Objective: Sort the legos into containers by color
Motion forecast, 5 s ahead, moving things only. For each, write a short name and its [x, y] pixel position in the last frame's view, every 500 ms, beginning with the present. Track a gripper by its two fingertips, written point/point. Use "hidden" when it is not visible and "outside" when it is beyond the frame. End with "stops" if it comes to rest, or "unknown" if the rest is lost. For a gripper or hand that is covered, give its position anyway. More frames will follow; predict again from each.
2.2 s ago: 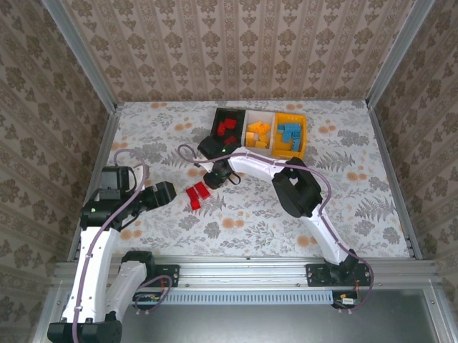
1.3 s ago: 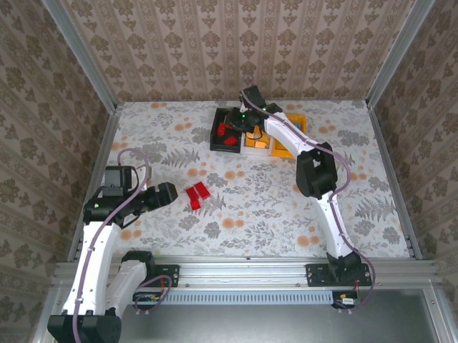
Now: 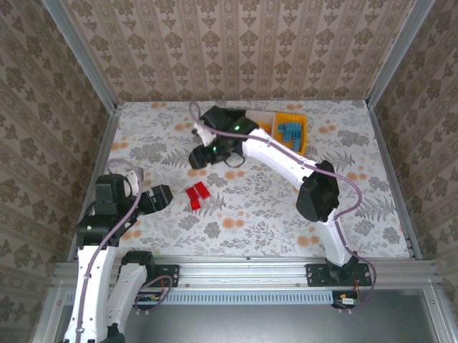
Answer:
long red lego brick: [202, 190] [202, 191] [203, 191] [205, 189] [212, 175] [225, 146] [233, 118] [224, 125] [223, 128] stops
robot's left gripper: [149, 197]/[169, 191] [147, 197]/[168, 191] [147, 197]/[167, 191] [147, 197]/[167, 191] [147, 197]/[167, 191] [148, 196]/[168, 190] [155, 195]/[174, 190] [157, 196]/[176, 190] stops
robot's right gripper: [194, 164]/[207, 159] [196, 193]/[208, 186] [197, 191]/[207, 185] [200, 193]/[210, 187] [205, 191]/[211, 187] [224, 129]/[231, 130] [230, 113]/[235, 117] [223, 113]/[231, 120] [223, 112]/[232, 120] [223, 111]/[233, 118] [220, 102]/[232, 107]

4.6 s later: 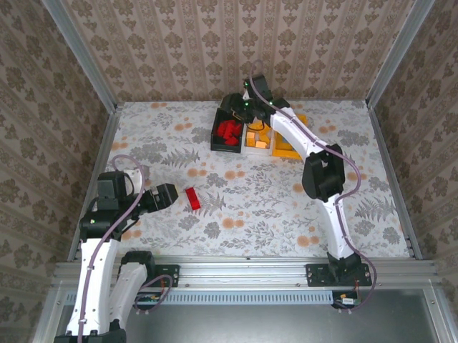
small red lego brick: [195, 205] [195, 205] [195, 205] hidden hidden hidden hidden hidden [238, 154] [234, 128] hidden
robot's left gripper: [158, 196]/[176, 190] [160, 196]/[178, 191] [162, 195]/[182, 191] [161, 194]/[180, 190] [155, 195]/[176, 189] [135, 202]/[159, 192] [134, 202]/[159, 192] [136, 202]/[161, 193] [139, 200]/[163, 192] [145, 198]/[168, 191] [150, 197]/[172, 190]
robot's right gripper: [223, 106]/[233, 113] [218, 108]/[230, 112] [205, 148]/[220, 146] [209, 186]/[224, 182] [200, 209]/[215, 204] [187, 217]/[202, 210] [189, 210]/[202, 204] [203, 205]/[211, 202] [230, 179]/[238, 180] [235, 119]/[241, 122] [223, 107]/[230, 110]

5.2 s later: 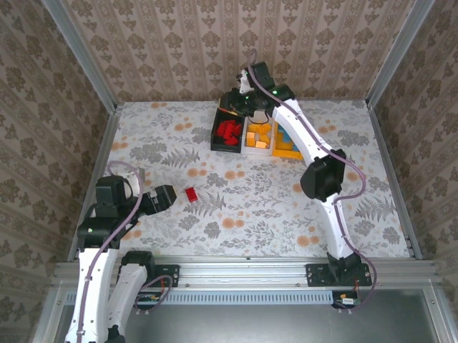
medium red lego brick: [191, 194] [191, 194] [191, 194] [191, 194] [191, 194] [191, 194] [191, 194] [192, 194] [196, 194] [212, 191] [228, 163]
robot's left gripper: [151, 197]/[173, 191] [151, 197]/[173, 191] [152, 197]/[174, 191] [153, 197]/[174, 191] [153, 197]/[174, 191] [154, 196]/[175, 191] [158, 193]/[178, 194] stops
robot's right gripper: [221, 106]/[227, 109] [224, 115]/[230, 117] [227, 109]/[234, 109] [225, 115]/[237, 115] [223, 115]/[235, 115] [203, 134]/[217, 132] [183, 188]/[198, 182] [184, 200]/[198, 193] [191, 194]/[198, 190] [210, 195]/[217, 194] [227, 174]/[233, 175]

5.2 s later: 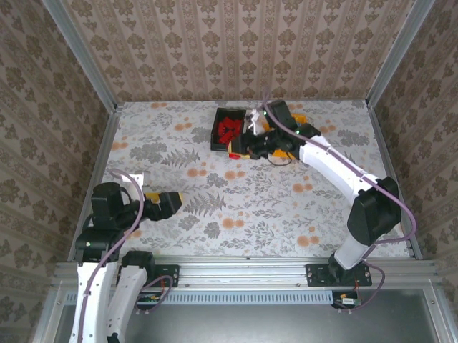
medium red lego brick: [234, 152] [229, 103] [225, 112] [225, 121] [227, 124] hidden [227, 131] stops
robot's left gripper: [161, 194]/[181, 194] [162, 194]/[181, 194] [162, 194]/[181, 194] [162, 194]/[181, 194] [162, 194]/[181, 194] [162, 194]/[181, 194] [162, 194]/[181, 194] [160, 194]/[180, 193] [159, 184]/[178, 180] [163, 162]/[186, 155] [148, 161]/[174, 161]
robot's right gripper: [230, 151]/[235, 153] [224, 101]/[229, 103] [217, 105]/[223, 106] [222, 117]/[228, 117] [229, 114]/[236, 114] [225, 121]/[237, 117] [223, 120]/[237, 117] [222, 97]/[235, 100] [269, 109]/[282, 116] [315, 143]/[335, 151] [311, 155]/[335, 159]

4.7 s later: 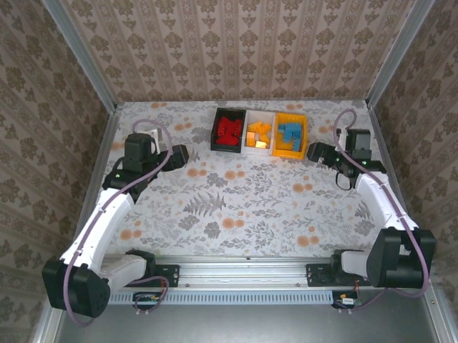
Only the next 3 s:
robot's left gripper: [158, 156]/[183, 151] [137, 163]/[163, 161] [137, 161]/[161, 160] [140, 162]/[164, 163] stops
robot's right gripper: [312, 150]/[335, 157] [312, 151]/[335, 155] [312, 150]/[336, 154] [309, 155]/[333, 156] [305, 156]/[329, 155] [304, 162]/[328, 161] [304, 157]/[328, 156]

